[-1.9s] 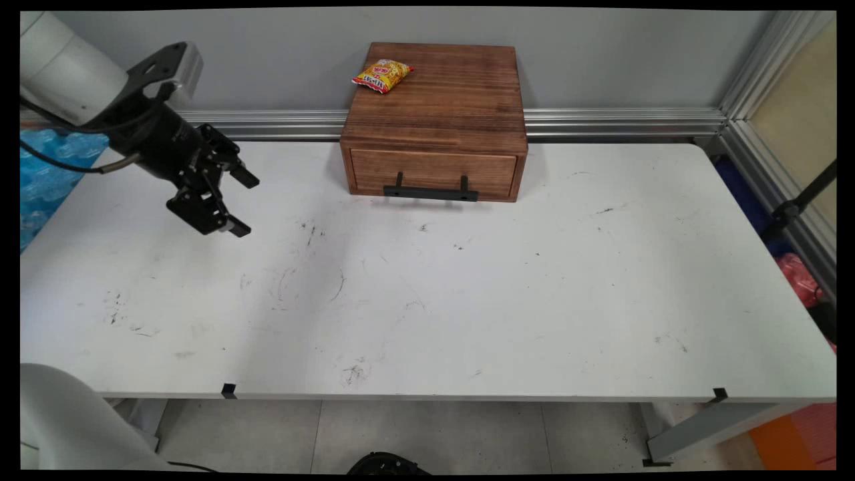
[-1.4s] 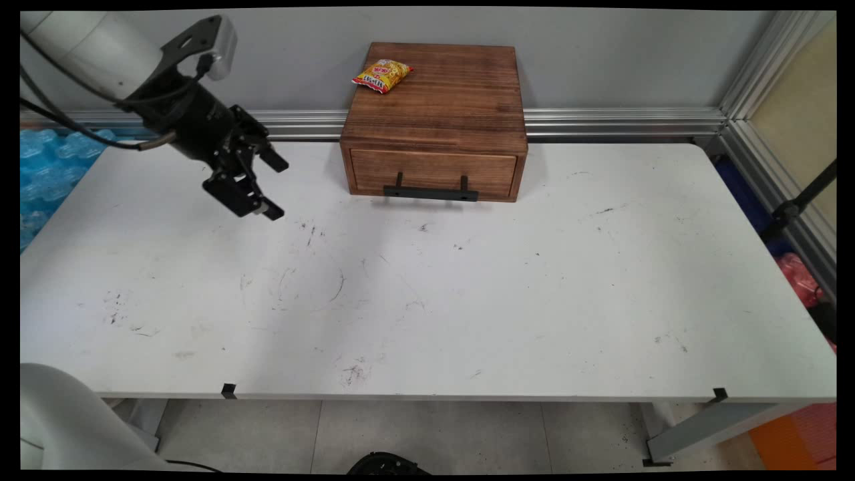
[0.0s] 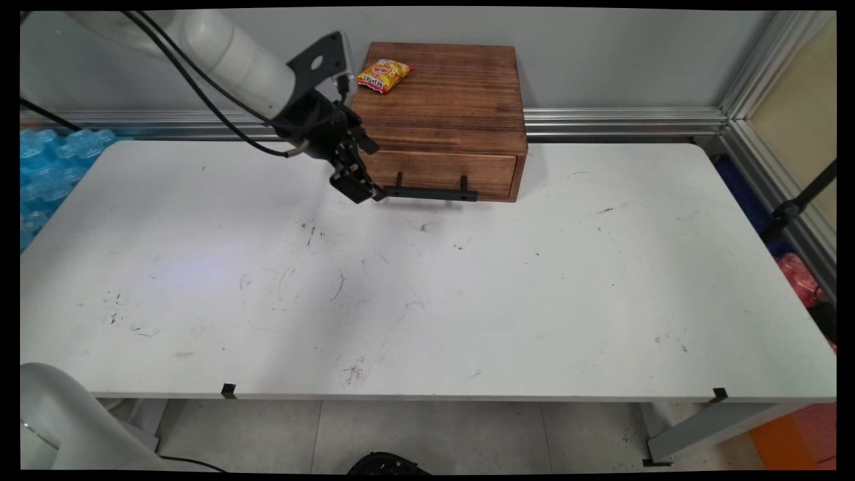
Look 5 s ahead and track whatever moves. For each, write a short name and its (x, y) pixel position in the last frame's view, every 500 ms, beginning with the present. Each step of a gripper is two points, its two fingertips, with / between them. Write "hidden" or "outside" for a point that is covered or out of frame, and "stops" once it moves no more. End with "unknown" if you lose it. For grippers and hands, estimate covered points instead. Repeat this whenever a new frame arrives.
black robot gripper: (375, 151)/(385, 194) (392, 162)/(401, 205) (404, 168)/(411, 211) (412, 171)/(419, 214) (417, 174)/(424, 217) (422, 177)/(427, 219) (425, 181)/(429, 223) (425, 182)/(429, 223) (425, 184)/(429, 225) (425, 188)/(429, 228) (425, 191)/(428, 232)

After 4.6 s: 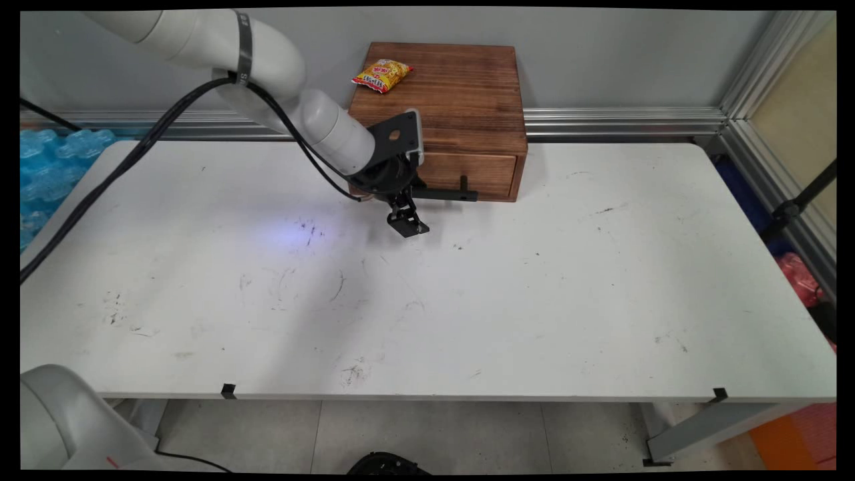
wooden drawer with black handle: (436, 131) (436, 135) (436, 139) (436, 145) (435, 151) (434, 159) (434, 166) (434, 175) (434, 185) (433, 195) (433, 205)
blue box: hidden hidden hidden (429, 147) (428, 152) (427, 159) (427, 166) (426, 175) (426, 184) (425, 193) (425, 202)
orange and black snack packet: hidden hidden hidden (450, 164) (449, 169) (449, 176) (449, 184) (448, 192) (447, 203) (447, 215) (446, 225)
black robot gripper: (425, 188)/(429, 228) (425, 192)/(428, 233) (423, 198)/(426, 241) (421, 206)/(424, 248) (420, 214)/(423, 259) (419, 224)/(421, 270) (418, 234)/(417, 281) (416, 244)/(414, 292) (415, 257)/(412, 307) (414, 270)/(410, 322) (413, 283)/(407, 336)

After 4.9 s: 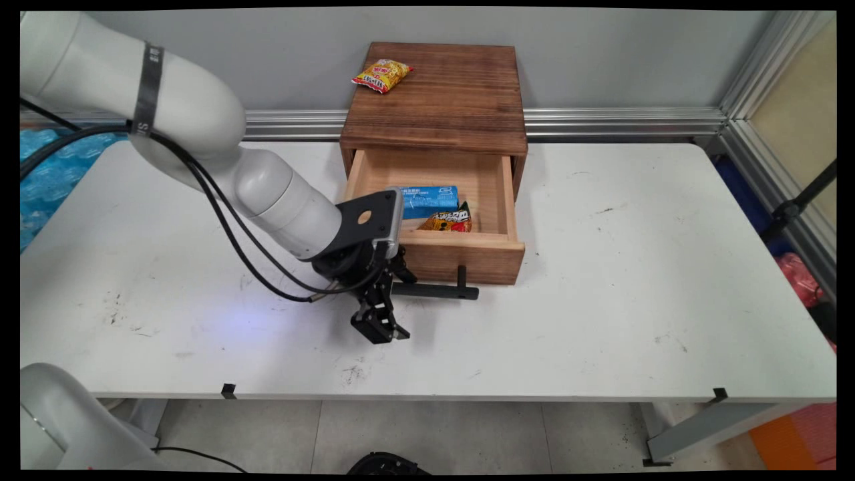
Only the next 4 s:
wooden drawer with black handle: (433, 204) (433, 209) (433, 214) (433, 214) (432, 215) (432, 217) (432, 221) (432, 226) (432, 230)
blue box: (425, 202) (424, 207) (423, 211) (423, 211) (423, 212) (423, 213) (422, 217) (422, 221) (422, 224)
orange and black snack packet: (446, 224) (445, 229) (445, 234) (445, 234) (445, 235) (445, 237) (444, 241) (444, 246) (444, 250)
black robot gripper: (413, 282)/(407, 335) (412, 288)/(406, 343) (412, 294)/(405, 349) (413, 295)/(406, 350) (413, 297)/(407, 353) (414, 301)/(407, 359) (412, 307)/(405, 367) (412, 312)/(405, 373) (412, 317)/(405, 378)

